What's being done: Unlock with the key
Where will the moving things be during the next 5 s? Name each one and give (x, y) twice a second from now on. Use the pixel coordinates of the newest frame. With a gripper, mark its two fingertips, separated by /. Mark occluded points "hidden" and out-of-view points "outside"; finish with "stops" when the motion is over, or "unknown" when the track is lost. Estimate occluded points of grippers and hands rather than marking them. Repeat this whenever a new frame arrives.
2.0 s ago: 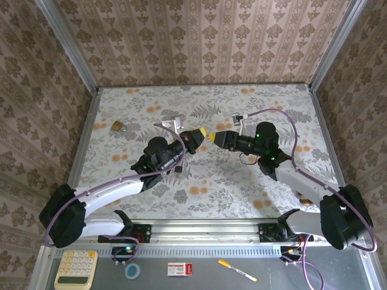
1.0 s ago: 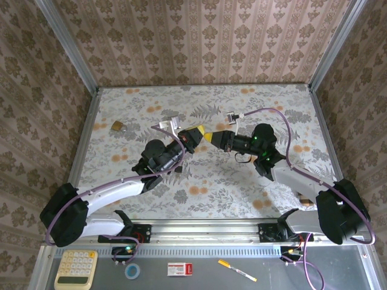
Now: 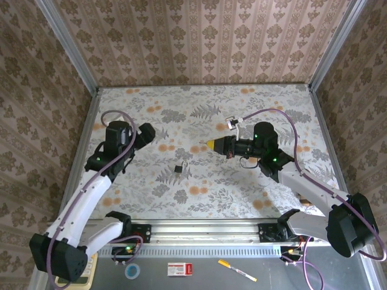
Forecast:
brass padlock: hidden (119, 126) (119, 126) (119, 126) (120, 126) (123, 125) (131, 126) (143, 130) (156, 135) (176, 144) (194, 153)
small metal key: (205, 143) (206, 148) (207, 154) (207, 159) (208, 163) (209, 165) (211, 165) (214, 164) (217, 164) (222, 163) (225, 164)
robot's left gripper: (133, 139)/(150, 129) (111, 143)/(128, 132) (115, 129)/(128, 120) (110, 132)/(121, 121) (114, 128)/(124, 120) (121, 124)/(133, 119) (123, 125)/(135, 121) (131, 126)/(139, 125) (155, 131)/(162, 133) (177, 134)/(181, 141) (195, 150)/(195, 160)
robot's right gripper: (208, 144)/(208, 144) (209, 147)/(210, 147) (211, 158)/(211, 158) (210, 161)/(210, 161) (210, 163)/(210, 163) (212, 165)/(212, 165) (212, 165)/(212, 165) (213, 166)/(213, 166) (221, 163)/(221, 163) (229, 161)/(229, 161) (226, 165)/(226, 165)

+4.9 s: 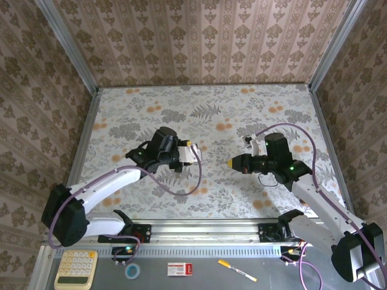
brass padlock: (192, 151) (202, 162) (205, 164) (206, 164) (206, 164) (207, 164) hidden hidden hidden (211, 166) (213, 150)
small metal key: (226, 163) (219, 166) (217, 166) (216, 166) (216, 166) (216, 166) (216, 166) (215, 167) (214, 167) (214, 163) (219, 165)
robot's left gripper: (191, 147)/(192, 157) (203, 159)/(202, 169) (207, 159)/(206, 169) (208, 159)/(207, 169) (208, 159)/(207, 169) (208, 160)/(207, 170) (206, 162)/(206, 172) (205, 162)/(205, 173) (206, 166)/(207, 176) (213, 163)/(214, 174) (215, 142)/(219, 152)
robot's right gripper: (228, 163)/(228, 163) (220, 167)/(220, 167) (219, 166)/(219, 166) (218, 166)/(218, 166) (218, 166)/(218, 166) (217, 166)/(217, 166) (216, 168)/(216, 168) (214, 167)/(214, 167) (214, 167)/(214, 167) (215, 163)/(215, 163) (220, 170)/(220, 169)

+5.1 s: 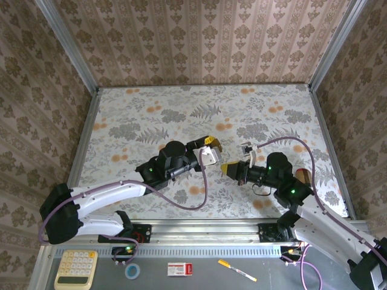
brass padlock: (213, 147) hidden hidden hidden hidden (207, 176) (207, 176) (207, 176) (207, 176) (207, 176) hidden
small metal key: (220, 166) (236, 150) (241, 149) hidden hidden hidden hidden hidden hidden hidden hidden
robot's left gripper: (214, 141)/(219, 151) (212, 162)/(217, 170) (212, 156)/(223, 173) (229, 150)/(237, 167) (237, 154)/(239, 163) (236, 162)/(237, 163) (234, 164)/(234, 164) (228, 169)/(228, 169) (223, 174)/(223, 174) (221, 180)/(221, 180) (217, 183)/(217, 183)
robot's right gripper: (222, 166)/(222, 166) (238, 151)/(239, 151) (242, 150)/(242, 150) (241, 152)/(241, 152) (239, 155)/(239, 155) (239, 156)/(239, 156) (237, 159)/(238, 159) (231, 166)/(235, 167) (230, 175)/(234, 175) (232, 174)/(236, 171) (226, 182)/(228, 178)

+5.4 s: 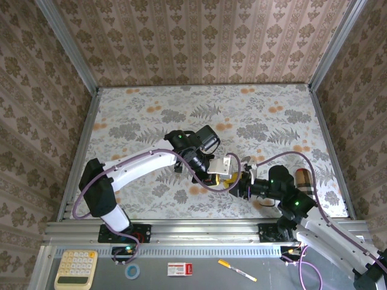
small metal key: (224, 182) (221, 181) (221, 180) (222, 177) (222, 174) (220, 172) (219, 172) (226, 166) (238, 161) stops
robot's left gripper: (216, 184)/(216, 184) (216, 185)/(216, 185) (215, 186)/(215, 186) (207, 165)/(208, 186) (215, 160)/(218, 181) (221, 166)/(222, 177) (219, 169)/(219, 177) (211, 166)/(215, 182) (213, 166)/(216, 181) (208, 170)/(212, 183) (209, 170)/(213, 182)
robot's right gripper: (224, 183)/(226, 179) (222, 183)/(224, 180) (222, 182)/(222, 182) (225, 178)/(225, 178) (225, 177)/(225, 177) (223, 173)/(224, 173) (223, 173)/(223, 173) (231, 165)/(231, 165) (240, 162)/(240, 162) stops

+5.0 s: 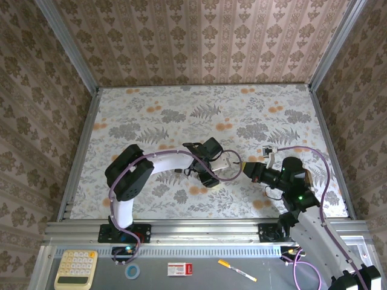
small metal key: (239, 163) (238, 164) (238, 164) (239, 165) (238, 168) (228, 176) (227, 179) stops
robot's left gripper: (208, 170)/(213, 182) (203, 170)/(208, 182) (205, 171)/(208, 183) (208, 173)/(209, 181) (201, 173)/(202, 182) (212, 171)/(211, 181) (215, 170)/(212, 180) stops
robot's right gripper: (240, 164)/(240, 164) (241, 165)/(241, 165) (241, 165)/(241, 165) (242, 165)/(242, 165) (241, 168)/(241, 168) (230, 178)/(230, 178) stops

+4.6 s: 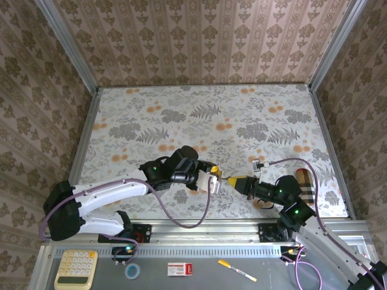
brass padlock: (215, 175) (215, 174) (215, 174) (216, 176) (215, 178) (210, 179) (213, 179) (214, 178) (217, 175) (221, 168) (219, 163)
small metal key: (226, 178) (225, 178) (224, 178) (224, 178) (223, 182) (218, 182) (221, 181) hidden hidden hidden hidden
robot's left gripper: (216, 171)/(214, 182) (217, 171)/(215, 181) (219, 172)/(216, 182) (219, 168)/(217, 178) (222, 164)/(221, 173) (211, 176)/(210, 186) (215, 177)/(213, 187) (216, 175)/(214, 185) (217, 174)/(216, 185) (196, 145)/(208, 157) (201, 158)/(208, 159)
robot's right gripper: (229, 180)/(229, 180) (228, 180)/(228, 180) (224, 180)/(224, 180) (225, 176)/(225, 176) (231, 168)/(231, 170) (227, 166)/(233, 172) (215, 174)/(220, 176) (217, 179)/(220, 180) (217, 179)/(217, 179) (224, 167)/(225, 168) (220, 161)/(221, 160)

